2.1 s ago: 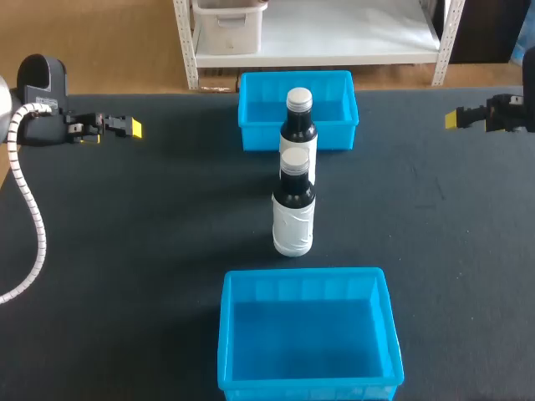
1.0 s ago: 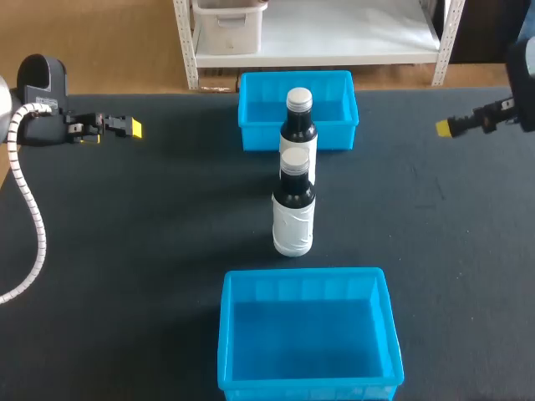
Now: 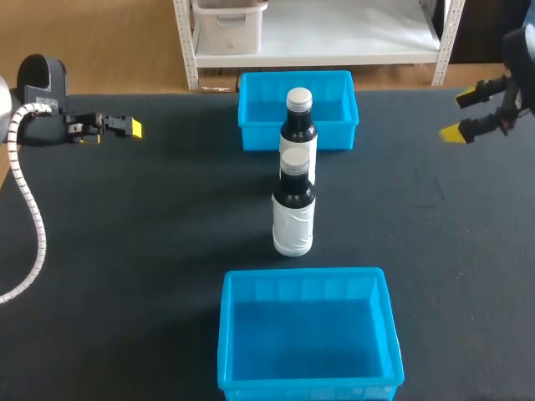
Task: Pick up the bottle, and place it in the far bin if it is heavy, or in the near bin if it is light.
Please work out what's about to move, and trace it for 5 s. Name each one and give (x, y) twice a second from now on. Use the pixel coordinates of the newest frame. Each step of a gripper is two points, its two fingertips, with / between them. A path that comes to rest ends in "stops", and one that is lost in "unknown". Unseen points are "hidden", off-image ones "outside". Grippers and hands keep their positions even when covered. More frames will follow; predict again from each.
robot's right gripper: (444, 135)/(457, 105) (442, 149)/(447, 114) (434, 151)/(435, 114) (395, 169)/(388, 128) (361, 185)/(355, 141) (327, 194)/(322, 153) (308, 194)/(303, 154) (295, 200)/(292, 160) (285, 201)/(284, 162) (284, 201)/(284, 162) (284, 196)/(284, 165)

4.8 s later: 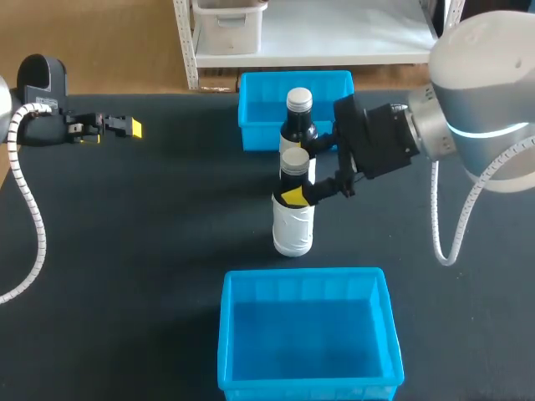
dark bottle with white label and cap: (293, 208) (293, 208) (293, 208) (300, 199) (316, 190) (353, 180) (404, 163) (439, 140) (426, 116) (413, 91) (378, 73)
robot's right gripper: (285, 197)/(285, 163) (284, 193)/(284, 166) (284, 189)/(284, 170) (284, 187)/(284, 169) (304, 172)/(305, 152) (343, 161)/(344, 142) (396, 143)/(395, 125) (435, 120)/(432, 101) (441, 106)/(437, 88) (410, 71)/(408, 54) (367, 40)/(367, 24)

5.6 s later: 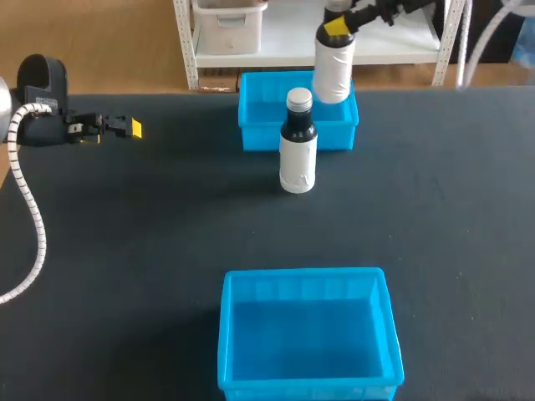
dark bottle with white label and cap: (335, 52) (300, 48) (278, 53) (266, 60) (262, 65) (265, 70) (268, 71) (266, 76) (265, 80) (265, 82) (265, 85)
robot's right gripper: (327, 29)/(326, 14) (291, 26)/(290, 11) (263, 33)/(264, 18) (255, 42)/(256, 27) (251, 45)/(254, 31) (255, 51)/(258, 37) (257, 50)/(261, 38) (253, 56)/(258, 44) (253, 60)/(258, 48) (253, 63)/(258, 51) (254, 65)/(260, 54)

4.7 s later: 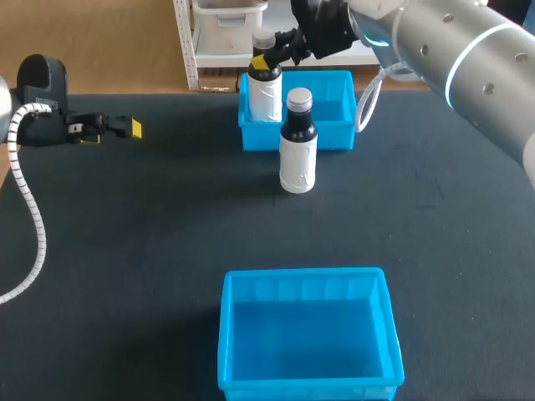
robot's right gripper: (254, 63)/(259, 52) (254, 66)/(260, 55) (253, 69)/(259, 58) (253, 71)/(259, 59) (253, 75)/(264, 50) (287, 71)/(293, 49) (337, 75)/(334, 55) (360, 89)/(349, 66) (347, 119)/(336, 94) (325, 128)/(321, 100) (304, 135)/(306, 104)

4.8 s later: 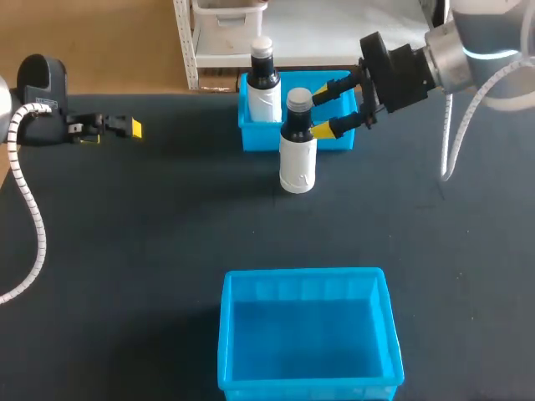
dark bottle with white label and cap: (298, 145) (298, 145) (298, 145) (298, 145) (298, 145) (299, 145) (303, 142) (327, 129) (356, 115) (385, 100) (400, 73)
robot's right gripper: (312, 133)/(312, 103) (296, 137)/(298, 106) (293, 137)/(294, 106) (291, 134)/(292, 108) (289, 131)/(291, 107) (290, 126)/(290, 112) (293, 123)/(294, 109) (308, 108)/(309, 93) (340, 94)/(343, 79) (375, 78)/(379, 63) (396, 50)/(399, 35)

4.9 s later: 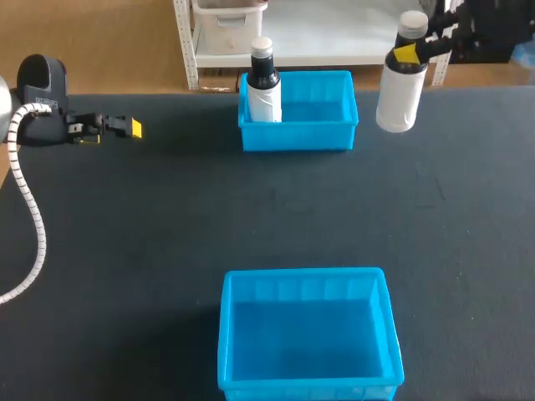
dark bottle with white label and cap: (403, 77) (390, 58) (365, 48) (347, 50) (334, 56) (326, 62) (322, 69) (322, 74) (321, 79) (320, 83) (319, 87)
robot's right gripper: (396, 55)/(400, 39) (385, 35)/(387, 20) (359, 25)/(360, 10) (339, 24)/(339, 11) (325, 34)/(325, 21) (317, 42)/(318, 29) (314, 50)/(315, 37) (313, 56)/(315, 44) (313, 61)/(314, 49) (313, 64)/(314, 51) (312, 68)/(313, 56)

